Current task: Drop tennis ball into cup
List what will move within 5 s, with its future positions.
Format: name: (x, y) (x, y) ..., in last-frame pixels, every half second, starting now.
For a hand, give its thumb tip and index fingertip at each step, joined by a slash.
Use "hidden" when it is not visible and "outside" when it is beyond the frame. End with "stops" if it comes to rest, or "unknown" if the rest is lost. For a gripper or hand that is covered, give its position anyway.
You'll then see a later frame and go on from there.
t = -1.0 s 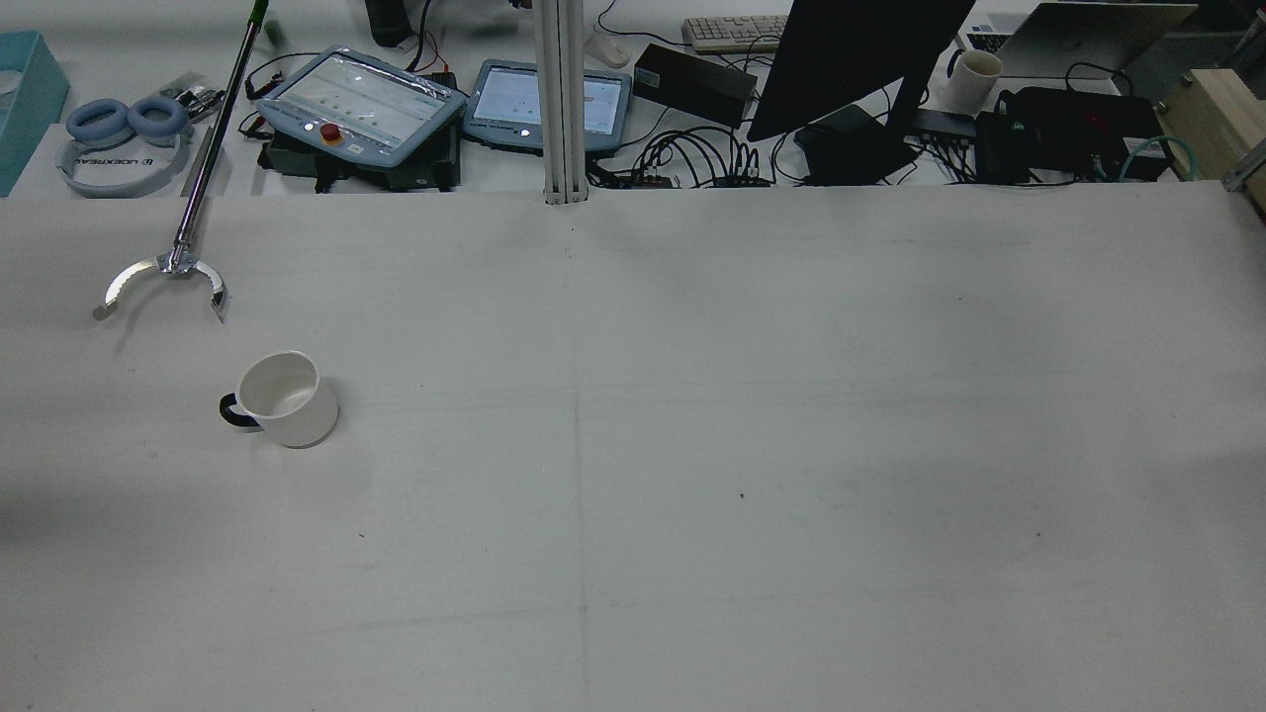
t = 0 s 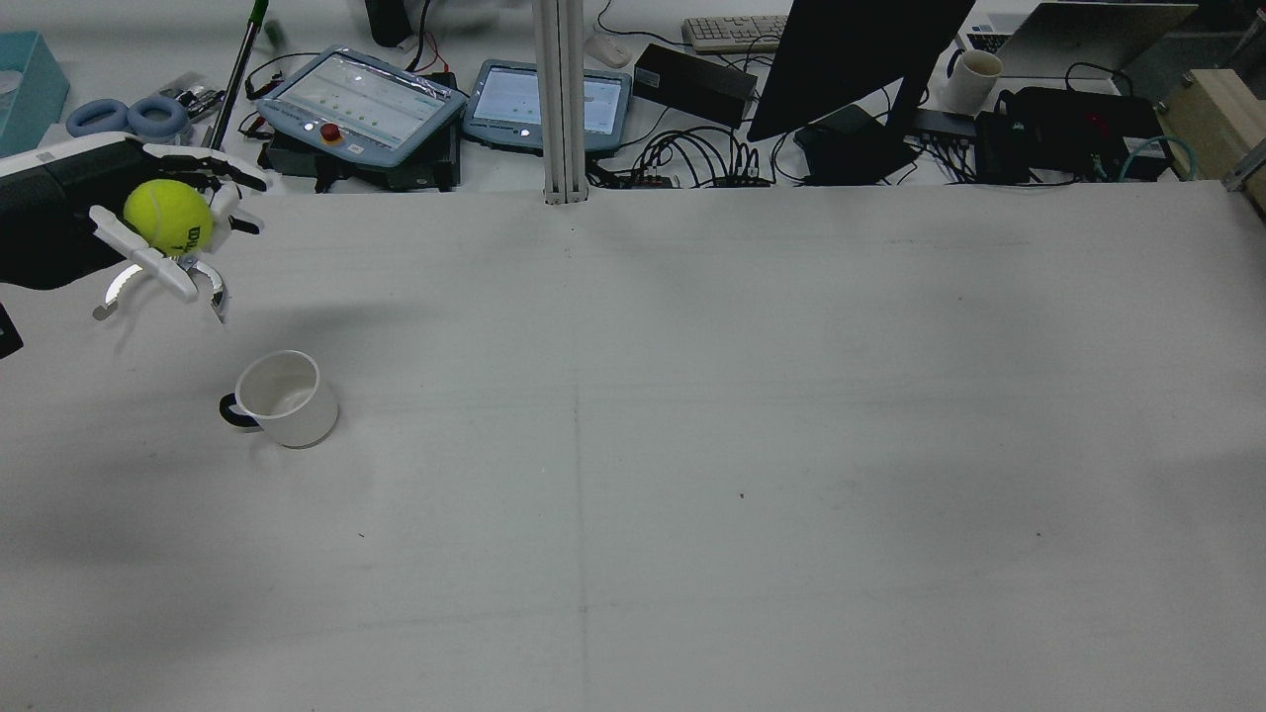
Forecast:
yellow tennis ball: (168, 218) (256, 295) (217, 310) stops
five-fingered robot hand: (192, 295)/(277, 188) (278, 368)/(348, 262) (257, 362)/(305, 272) (255, 338)/(304, 262) (252, 315)/(303, 251) (252, 302)/(300, 229) (255, 310)/(299, 228) (252, 316)/(299, 238) (247, 314)/(301, 245) (250, 308)/(300, 228) (255, 305)/(289, 214)

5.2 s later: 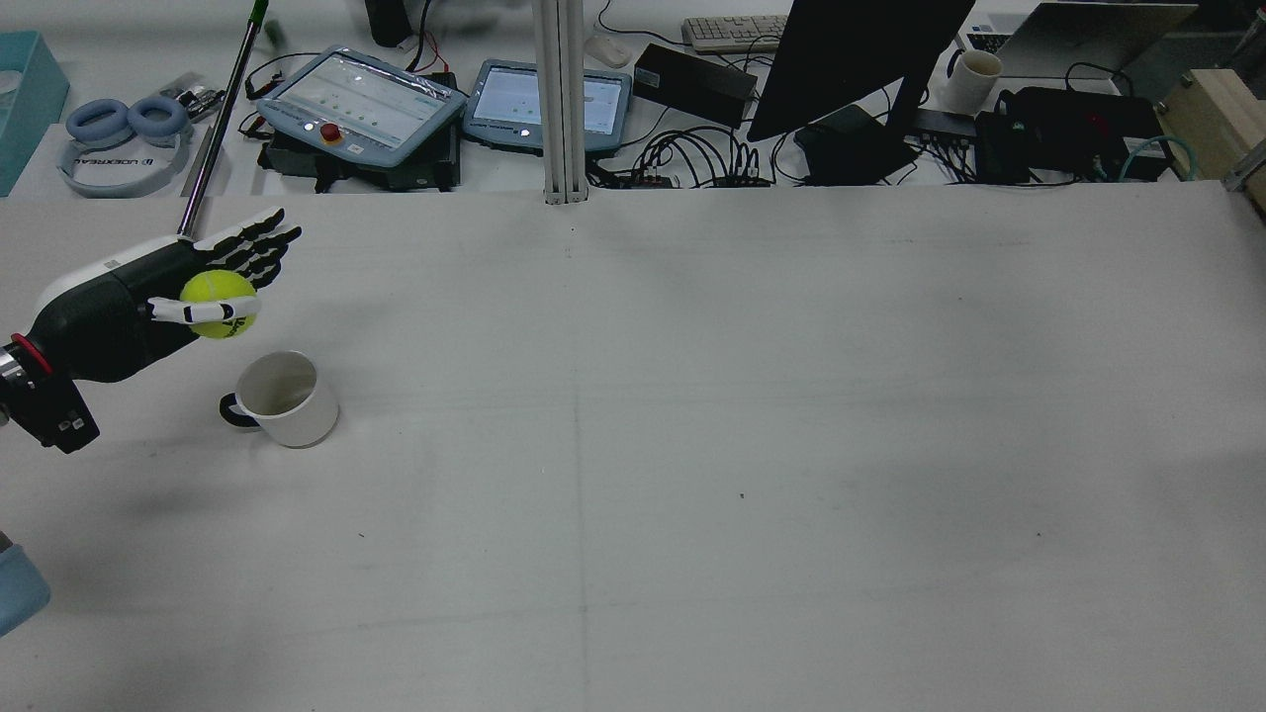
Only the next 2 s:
yellow tennis ball: (220, 305) (268, 338) (287, 397) stops
five-fingered robot hand: (257, 305)/(283, 212) (228, 254)/(283, 212) (231, 257)/(277, 199) (143, 145)/(157, 58) (67, 87)/(32, 0)

